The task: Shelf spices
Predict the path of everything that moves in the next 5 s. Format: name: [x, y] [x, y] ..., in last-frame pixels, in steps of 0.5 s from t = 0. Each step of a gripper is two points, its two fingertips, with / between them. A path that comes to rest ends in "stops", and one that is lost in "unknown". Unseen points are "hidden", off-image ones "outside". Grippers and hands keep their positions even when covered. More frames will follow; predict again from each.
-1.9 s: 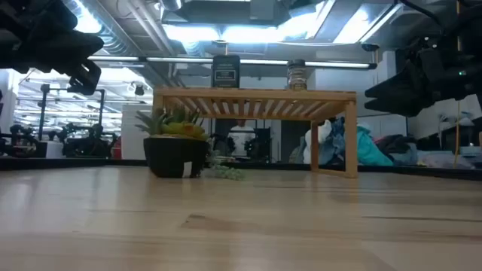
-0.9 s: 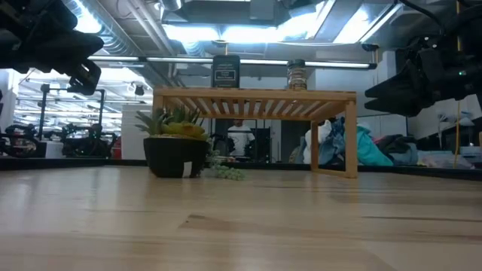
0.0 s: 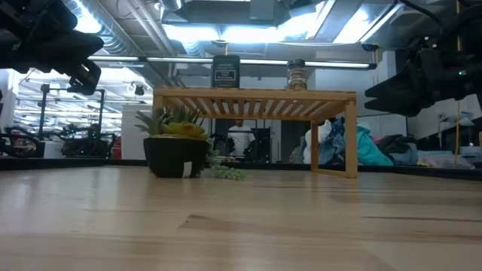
robot's left gripper: [102, 48]/[102, 48] [102, 48]/[102, 48] [102, 48]/[102, 48] [108, 32]/[108, 32] [115, 34]/[115, 34] [114, 50]/[114, 50] [114, 55]/[114, 55] stops
robot's right gripper: [364, 96]/[364, 107] [362, 94]/[366, 104] [369, 85]/[363, 103] [378, 74]/[365, 97] [367, 33]/[360, 53] [326, 36]/[329, 41] [310, 47]/[318, 44] [347, 52]/[346, 54] [334, 66]/[336, 68] [313, 84]/[316, 86] [310, 78]/[311, 85]

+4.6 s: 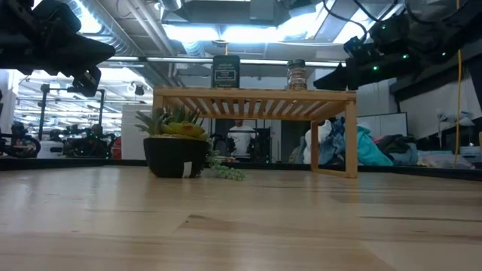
green oregano bottle: [297, 78] [297, 78] [297, 78] [297, 78] [297, 78] [297, 78] [297, 78] [297, 78] [297, 78] [297, 78] [318, 44]
robot's right gripper: [313, 83]/[315, 87] [309, 77]/[311, 84] [310, 75]/[310, 84] [307, 76]/[307, 85] [302, 71]/[302, 79] [302, 73]/[303, 80] [294, 77]/[296, 84] [290, 83]/[293, 90] [291, 87]/[293, 92] [291, 86]/[293, 90] [286, 57]/[289, 62]

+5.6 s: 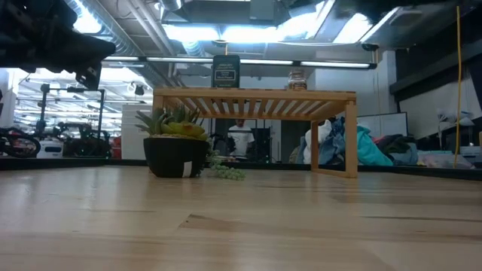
green oregano bottle: [344, 2] [373, 12] [393, 27] [380, 57] [380, 68] [372, 71] [352, 78] [323, 99] [293, 110] [271, 125] [250, 129]
robot's right gripper: outside/[343, 1] outside [385, 37]/[376, 54] [377, 59]/[369, 71] [376, 78]/[369, 88] [368, 75]/[361, 85] [344, 89]/[340, 97] [314, 109]/[313, 115] [285, 121]/[286, 125] [262, 136]/[266, 139] [240, 143]/[247, 145]

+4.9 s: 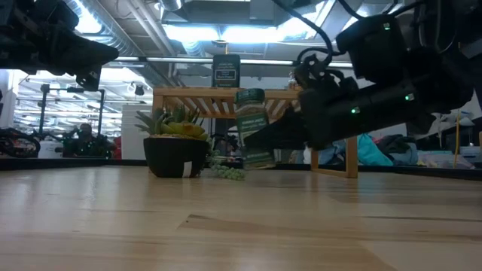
green oregano bottle: [255, 129] [236, 133] [230, 136] [215, 136] [216, 136] [221, 137] stops
robot's right gripper: [245, 142]/[252, 143] [227, 138]/[234, 144] [213, 151]/[221, 156] [203, 161]/[211, 164] [205, 149]/[215, 157] [255, 106]/[257, 117] [281, 73]/[287, 82] [305, 47]/[318, 47] [313, 54]/[324, 54] [309, 76]/[315, 80] [299, 80]/[303, 86]

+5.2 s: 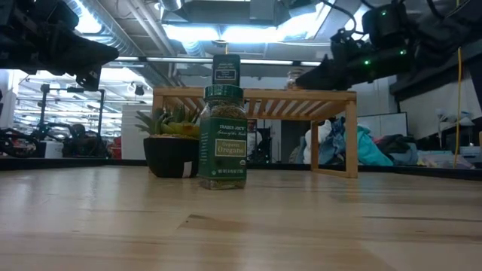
small glass saffron jar: [296, 81] [295, 81] [293, 73] [297, 49] [324, 15] [349, 2] [349, 22] [332, 54] [295, 102] [272, 146] [278, 161]
robot's right gripper: [295, 81]/[298, 88] [290, 84]/[293, 89] [290, 82]/[293, 87] [292, 48]/[293, 56] [324, 6]/[321, 18] outside/[341, 1] [364, 5]/[356, 23] [329, 50]/[323, 66] [282, 111]/[281, 123] [264, 153]/[265, 159] [262, 162]/[264, 167]

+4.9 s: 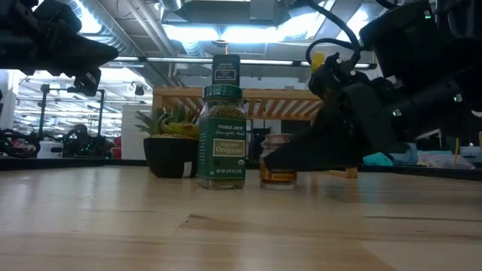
robot's left gripper: [117, 57]/[117, 57] [117, 56]/[117, 56] [125, 29]/[122, 24] [133, 41]/[133, 32] [157, 20]/[158, 12] [194, 54]/[198, 51] [191, 67]/[192, 63] [192, 79]/[192, 75] [198, 77]/[199, 72] [200, 83]/[202, 76] [200, 78]/[198, 69]
robot's right gripper: [264, 163]/[266, 167] [251, 126]/[254, 130] [260, 68]/[265, 75] [252, 63]/[258, 71] [238, 52]/[244, 63] [240, 67]/[246, 74] [241, 80]/[246, 84] stops

